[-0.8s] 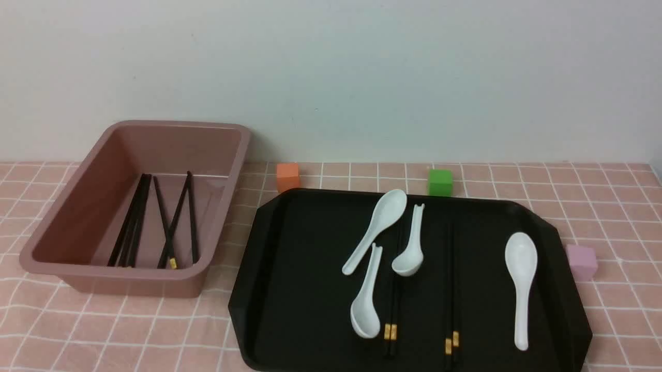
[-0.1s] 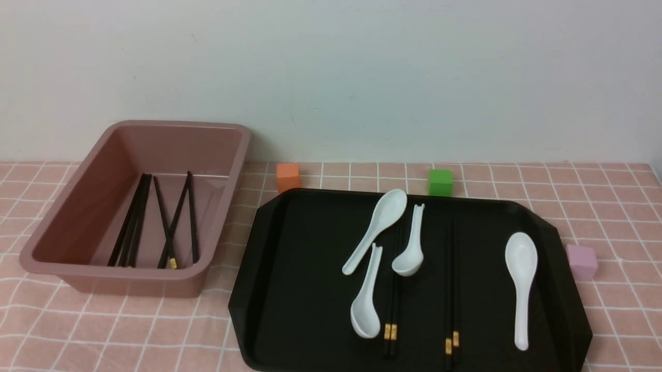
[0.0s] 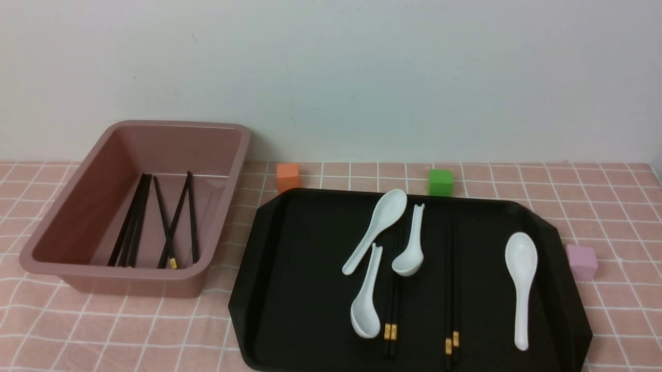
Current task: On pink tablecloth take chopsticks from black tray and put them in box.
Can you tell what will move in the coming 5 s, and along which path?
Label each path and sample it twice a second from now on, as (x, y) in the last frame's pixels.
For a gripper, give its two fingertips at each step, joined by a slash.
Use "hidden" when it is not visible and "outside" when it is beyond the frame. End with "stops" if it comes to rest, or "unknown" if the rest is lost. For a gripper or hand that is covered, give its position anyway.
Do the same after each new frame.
pair of black chopsticks with gold bands: (452, 291) (452, 291) (452, 291) (452, 291) (452, 291) (452, 291) (458, 293) (488, 275) (259, 122) (196, 197) (163, 227)
robot's right gripper: outside outside outside (531, 360)/(549, 361) (433, 335)/(458, 330) (434, 318)/(464, 319) (442, 325)/(463, 325) (476, 317)/(489, 316) (265, 166)/(278, 164) (170, 179)/(186, 174) (216, 144)/(252, 131)

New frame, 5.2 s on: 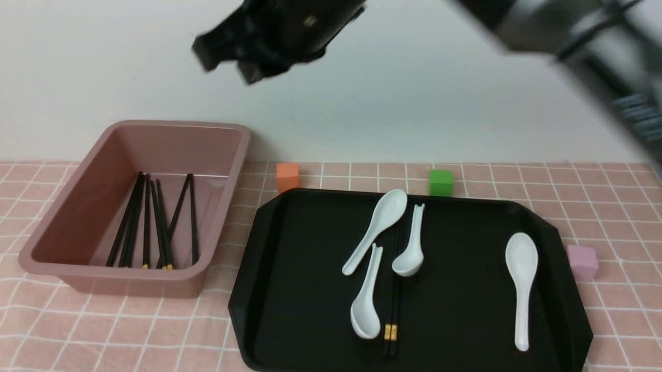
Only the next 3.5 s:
robot's right gripper: (244, 69)/(258, 65) (516, 193)/(516, 193) outside outside outside outside stops

